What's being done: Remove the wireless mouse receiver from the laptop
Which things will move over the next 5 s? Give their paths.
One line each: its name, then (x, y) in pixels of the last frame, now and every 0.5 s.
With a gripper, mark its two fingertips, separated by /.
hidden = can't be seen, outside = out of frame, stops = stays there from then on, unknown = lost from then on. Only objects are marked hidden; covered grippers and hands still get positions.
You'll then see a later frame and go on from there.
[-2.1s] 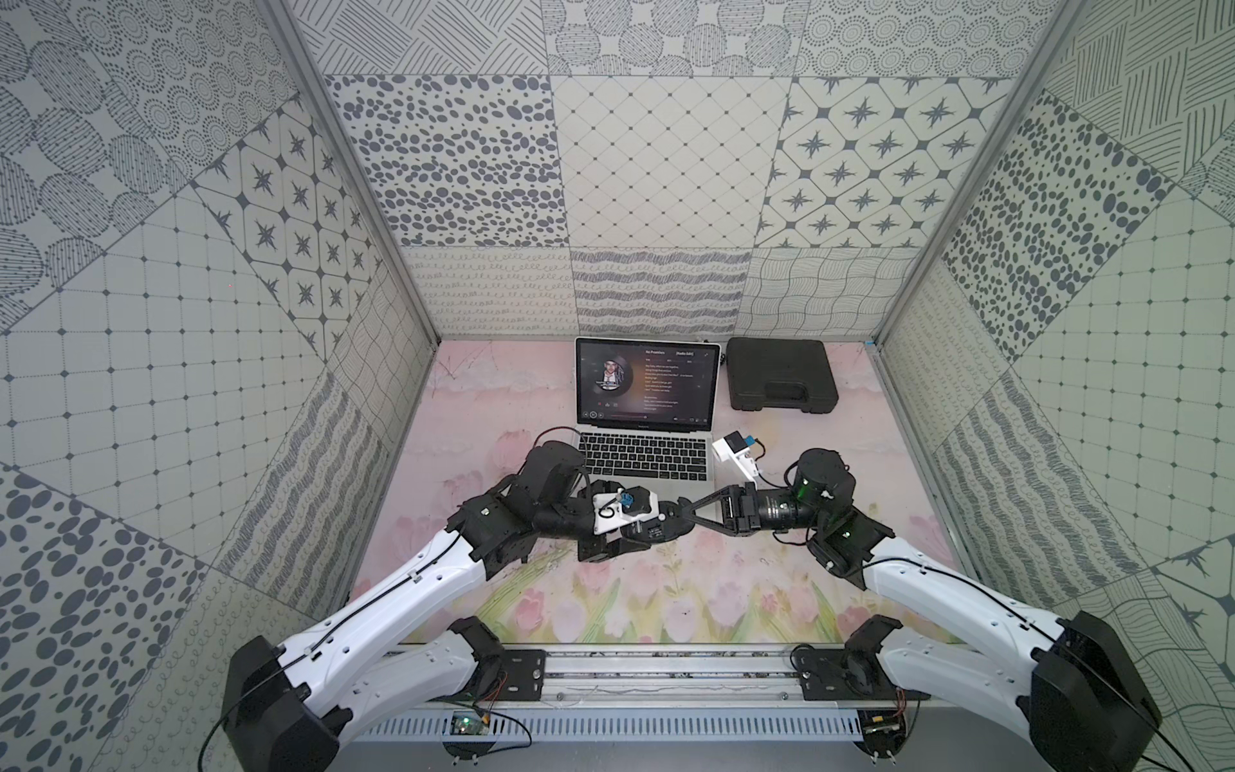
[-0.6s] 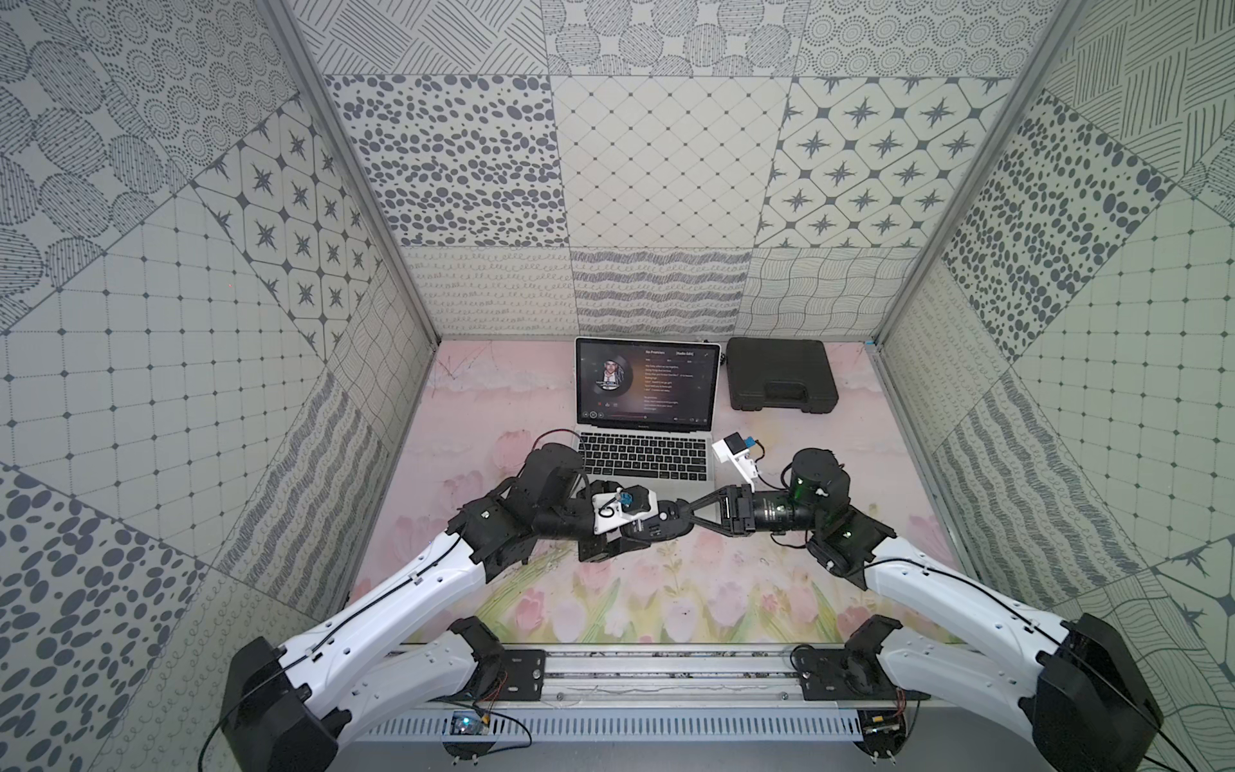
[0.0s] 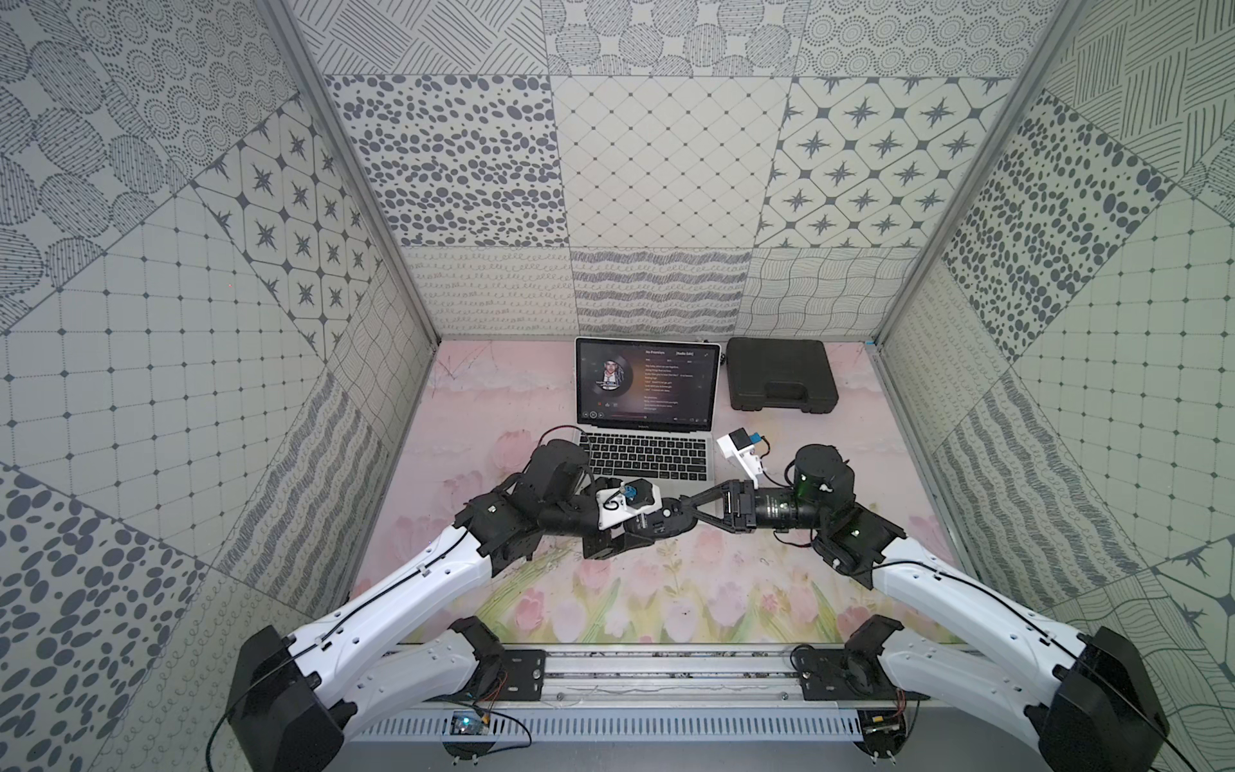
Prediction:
black wireless mouse: (664, 519) (662, 515) (648, 491) (619, 472) (600, 472) (591, 476) (582, 478) (578, 480) (577, 479) (579, 477) (594, 475)
black mouse battery cover: (687, 510) (677, 548) (655, 545) (643, 533) (643, 533) (643, 533) (643, 533) (643, 533) (643, 531) (666, 515) (701, 471)
robot's left gripper: (647, 504)/(652, 538) (654, 498)/(658, 532) (646, 485)/(654, 516) (605, 461)/(625, 484) (586, 471)/(609, 491) (575, 479)/(599, 496) (567, 479)/(591, 496) (563, 482)/(587, 498) (562, 482)/(586, 498) (563, 482)/(587, 498) (579, 472)/(600, 492)
robot's right gripper: (682, 505)/(686, 509) (684, 504)/(692, 511) (691, 512)/(704, 516) (667, 551)/(685, 546) (652, 534)/(665, 524) (679, 567)/(675, 544) (663, 553)/(657, 543) (658, 546)/(648, 534) (651, 538)/(647, 533) (650, 545)/(649, 543) (706, 482)/(707, 480)

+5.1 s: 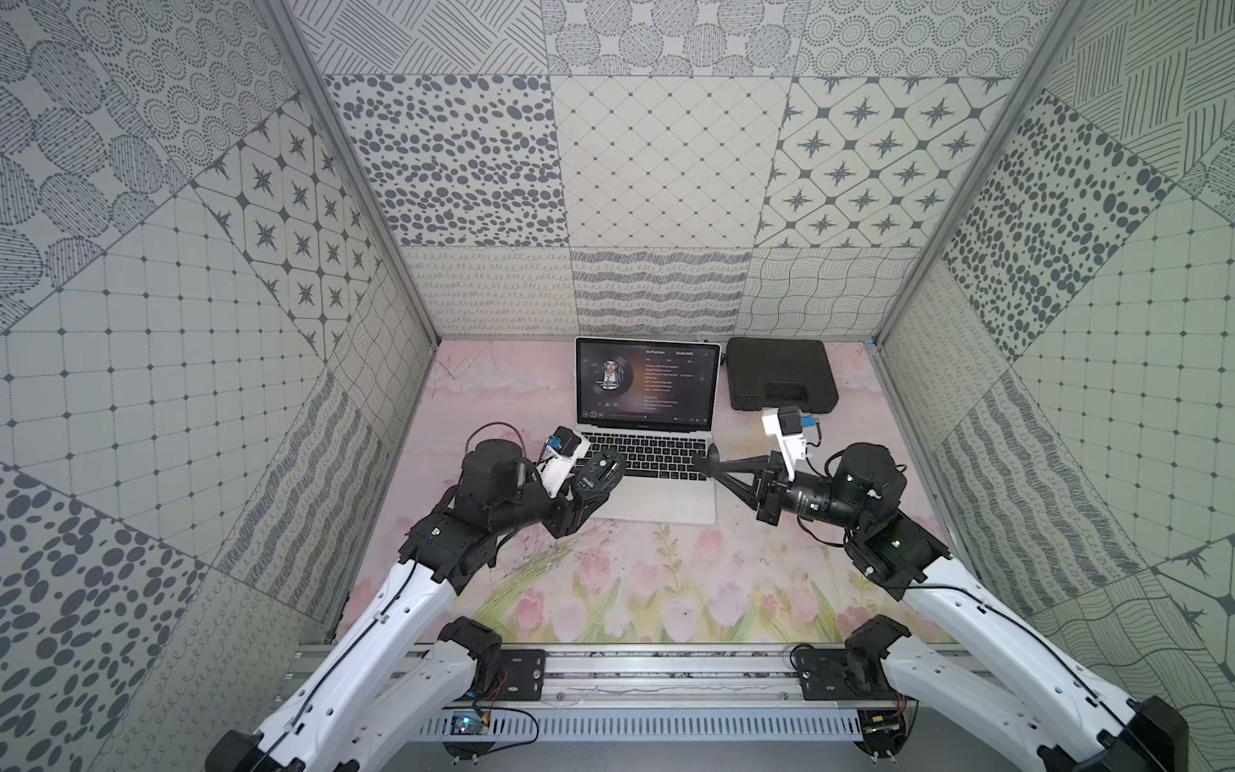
black wireless mouse: (598, 475) (629, 492) (635, 496) stops
black mouse battery cover: (708, 461) (678, 470) (662, 478) (654, 481) (654, 486) stops
robot's left gripper: (585, 473)/(605, 493) (620, 481)/(631, 511) (624, 483)/(633, 517) stops
robot's right gripper: (710, 471)/(711, 470) (675, 474)/(675, 474) (665, 485)/(664, 485) (660, 487)/(659, 488) (659, 491)/(659, 492) (660, 495)/(660, 495) (659, 494)/(659, 496) (660, 489)/(660, 495) (660, 485)/(664, 493) stops

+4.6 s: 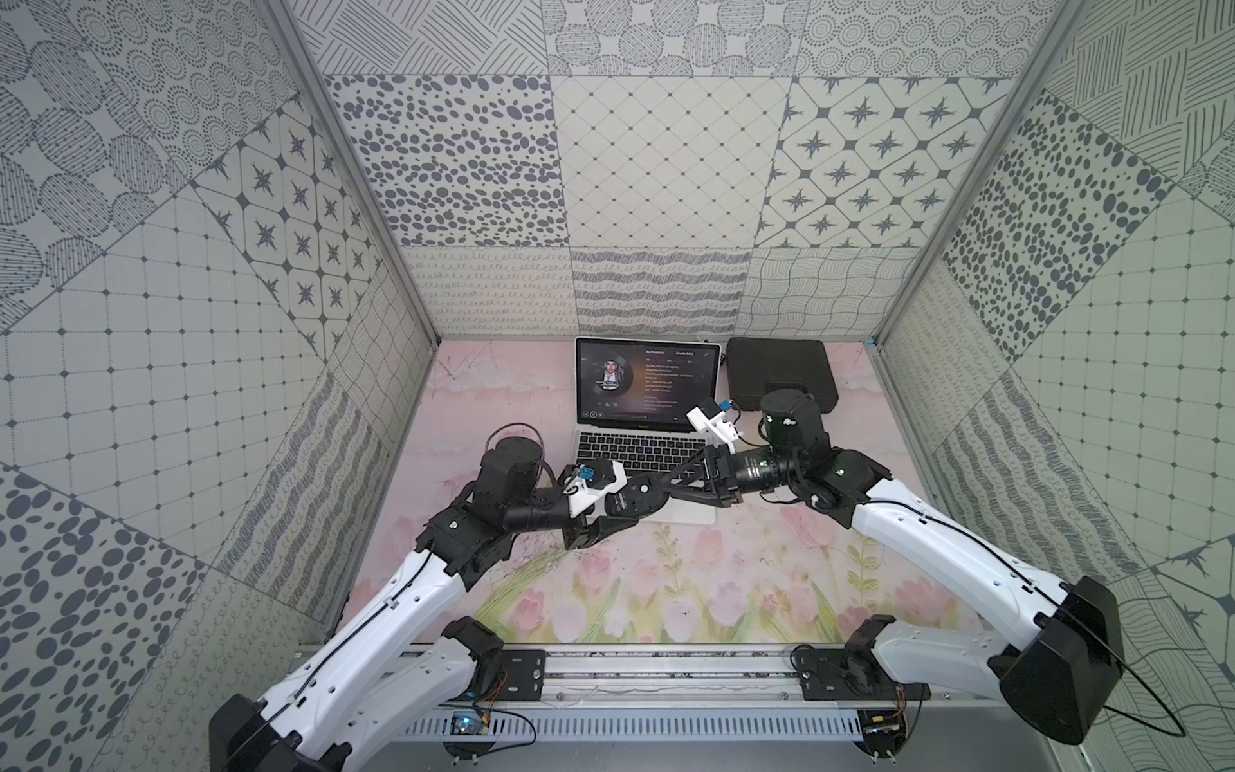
robot's right gripper: (661, 485)/(671, 494) (660, 492)/(671, 499) (652, 499)/(660, 503) (651, 501)/(658, 503) (647, 507)/(655, 509) (643, 509)/(653, 510) (636, 511)/(646, 512) (630, 512)/(648, 512) (637, 499)/(658, 500) (652, 495)/(669, 498) (651, 500)/(662, 502)

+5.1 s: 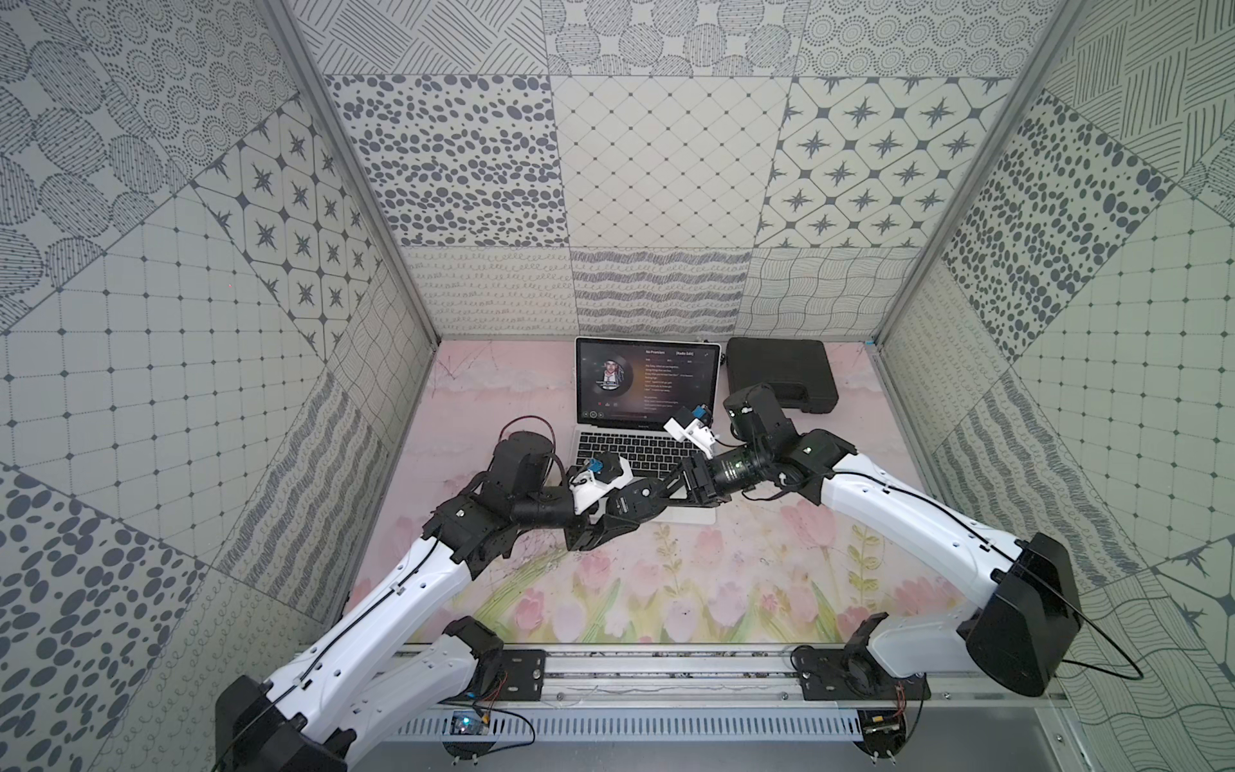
black wireless mouse: (637, 500) (635, 502) (629, 506) (629, 506) (634, 504) (679, 493) (739, 479) hidden (752, 472) stops
robot's left gripper: (627, 490)/(636, 522) (627, 491)/(636, 523) (622, 495)/(631, 526) (620, 498)/(630, 529) (620, 495)/(630, 526) (615, 462)/(638, 514) (586, 443)/(624, 476) (564, 443)/(607, 461) (556, 446)/(601, 458) (533, 446)/(578, 445) (504, 462)/(547, 454)
robot's right gripper: (650, 501)/(660, 503) (644, 507)/(652, 508) (638, 509)/(646, 511) (628, 516)/(638, 517) (627, 512)/(636, 514) (662, 496)/(675, 494) (761, 471)/(776, 463) (753, 476)/(762, 462) (729, 510)/(761, 477) (794, 434)/(843, 436) (798, 447)/(842, 452)

